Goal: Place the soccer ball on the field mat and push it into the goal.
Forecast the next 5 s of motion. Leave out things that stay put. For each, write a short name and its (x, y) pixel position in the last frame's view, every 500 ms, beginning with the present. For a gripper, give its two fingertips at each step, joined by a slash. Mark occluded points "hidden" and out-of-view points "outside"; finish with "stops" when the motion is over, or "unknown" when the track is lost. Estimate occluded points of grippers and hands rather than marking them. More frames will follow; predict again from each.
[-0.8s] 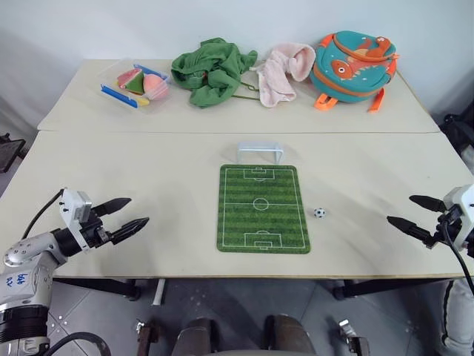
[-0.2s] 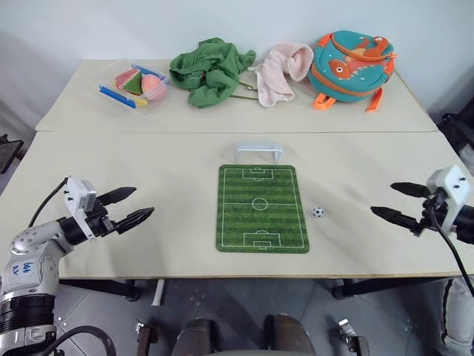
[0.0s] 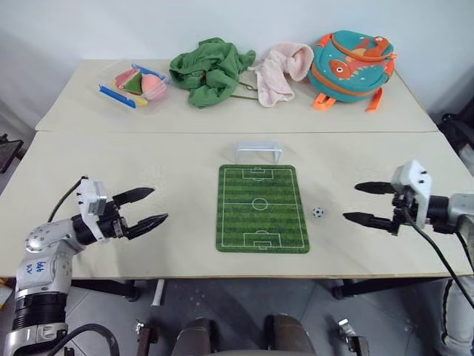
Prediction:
small soccer ball: (318, 213) (318, 213) (318, 213) (292, 226) (259, 242) (259, 239) (259, 236) (259, 236) (256, 222) hidden (274, 145)
left gripper: (155, 189)/(168, 214) (167, 207)/(179, 237) (166, 204)/(178, 233) (172, 210)/(182, 241) (179, 219)/(187, 251) (178, 217)/(187, 250) (178, 215)/(188, 248) (178, 218)/(187, 252) (177, 212)/(185, 248) (174, 201)/(183, 234) (160, 184)/(176, 210)
right gripper: (354, 187)/(343, 214) (313, 198)/(310, 225) (311, 207)/(310, 220) (284, 222)/(285, 233) (252, 238)/(254, 250) (250, 233)/(253, 248) (250, 227)/(254, 247) (251, 244)/(254, 252) (250, 229)/(253, 233) (265, 185)/(266, 189) (307, 175)/(302, 190)

